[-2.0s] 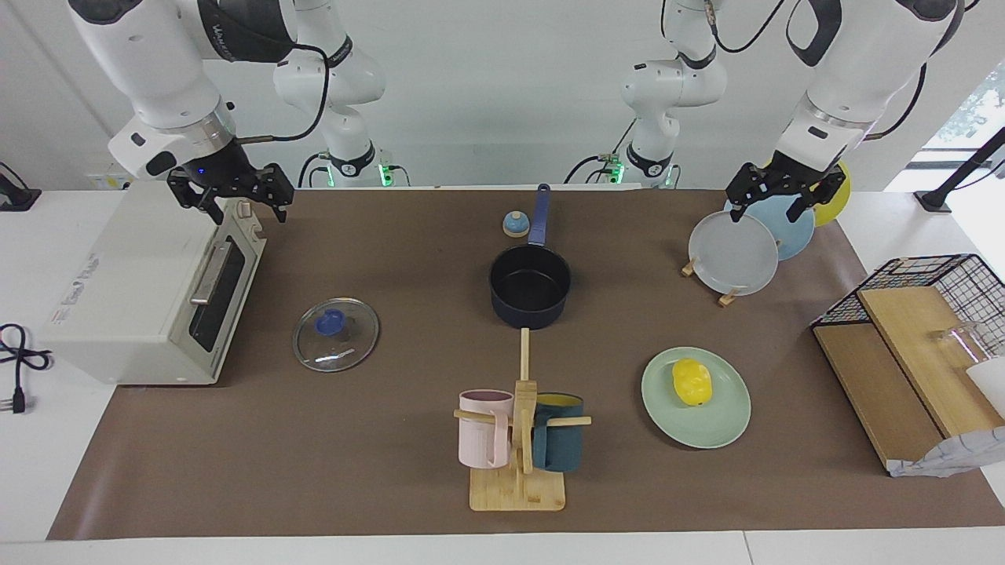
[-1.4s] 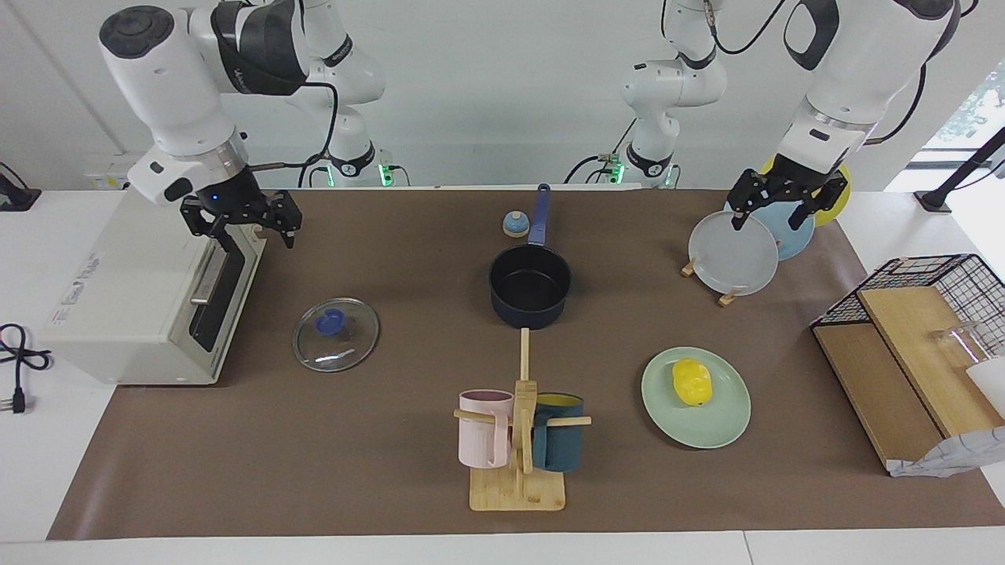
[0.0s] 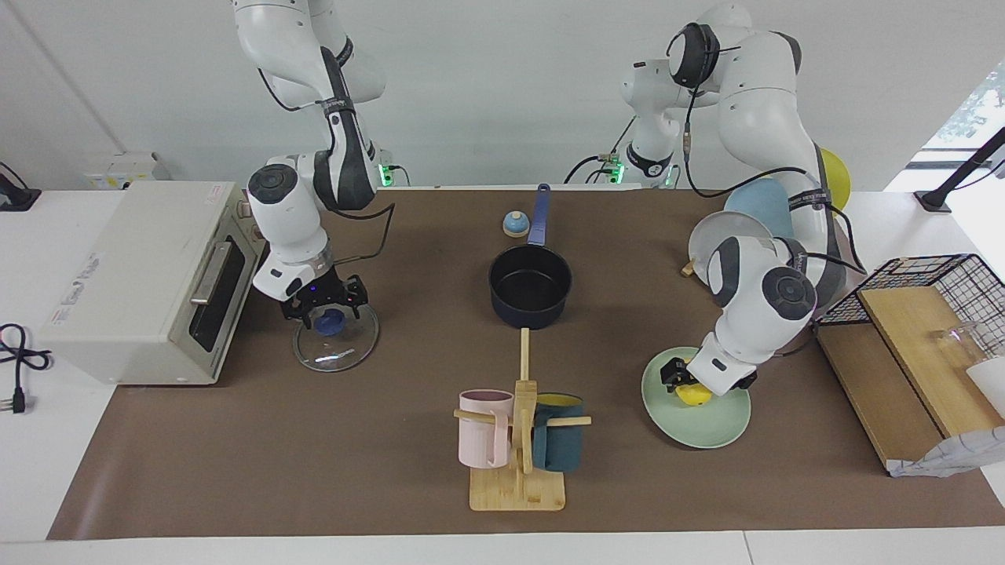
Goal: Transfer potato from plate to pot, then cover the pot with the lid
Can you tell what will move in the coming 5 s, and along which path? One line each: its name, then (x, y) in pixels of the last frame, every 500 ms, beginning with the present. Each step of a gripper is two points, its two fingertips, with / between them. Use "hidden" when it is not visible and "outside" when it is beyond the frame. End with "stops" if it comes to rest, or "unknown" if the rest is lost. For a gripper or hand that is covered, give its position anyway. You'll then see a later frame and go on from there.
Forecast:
yellow potato: (691, 381) (695, 383) (645, 326) (566, 284) (532, 278) stops
glass lid with blue knob: (336, 334) (336, 334) (333, 334) (333, 333) (333, 322) (338, 297) (351, 284) (372, 281) (442, 272) (517, 266) (526, 273)
robot's left gripper: (672, 389)/(717, 392) (679, 391)/(709, 392) (654, 335)/(686, 333) (530, 290)/(559, 288) (514, 282)/(541, 281) (512, 284)/(539, 282) (511, 288)/(538, 287) (535, 277)/(578, 271) (679, 235)/(728, 230) (732, 228)/(781, 224) (732, 225)/(781, 221)
robot's right gripper: (311, 327)/(355, 317) (311, 329)/(347, 321) (310, 329)/(345, 322) (313, 329)/(344, 323) (311, 318)/(344, 311) (313, 292)/(348, 282) (340, 277)/(375, 267) (344, 277)/(379, 266) (427, 257)/(461, 251) (504, 259)/(535, 255) (512, 264)/(542, 261)

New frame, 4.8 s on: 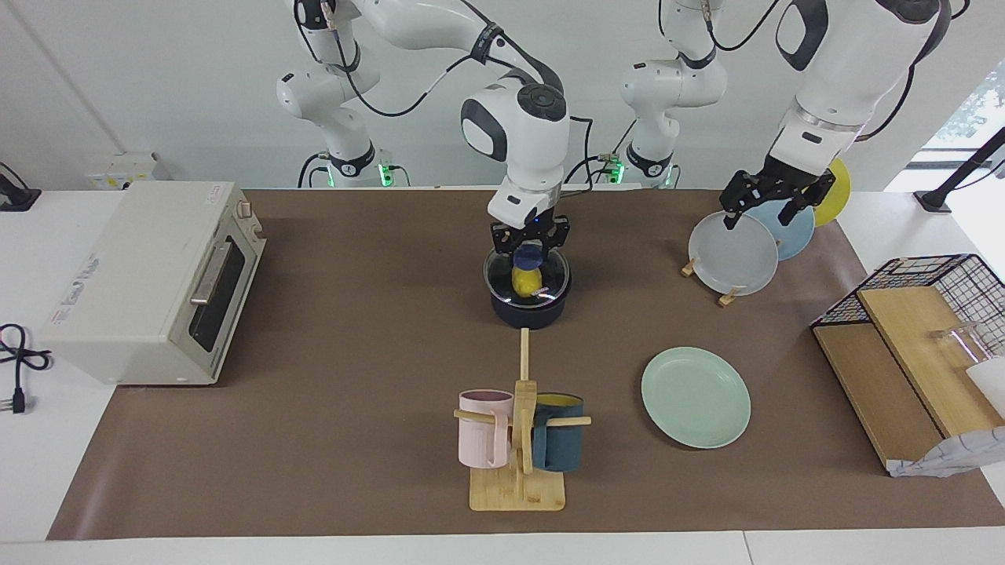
robot's right gripper: (512, 263)/(542, 260) (514, 263)/(544, 259) (518, 265)/(547, 261) (516, 268)/(546, 264) (512, 269)/(546, 265) (498, 265)/(542, 261) (427, 235)/(479, 234) (230, 232)/(291, 226) (236, 229)/(295, 222) (212, 228)/(272, 224) (207, 228)/(267, 225)

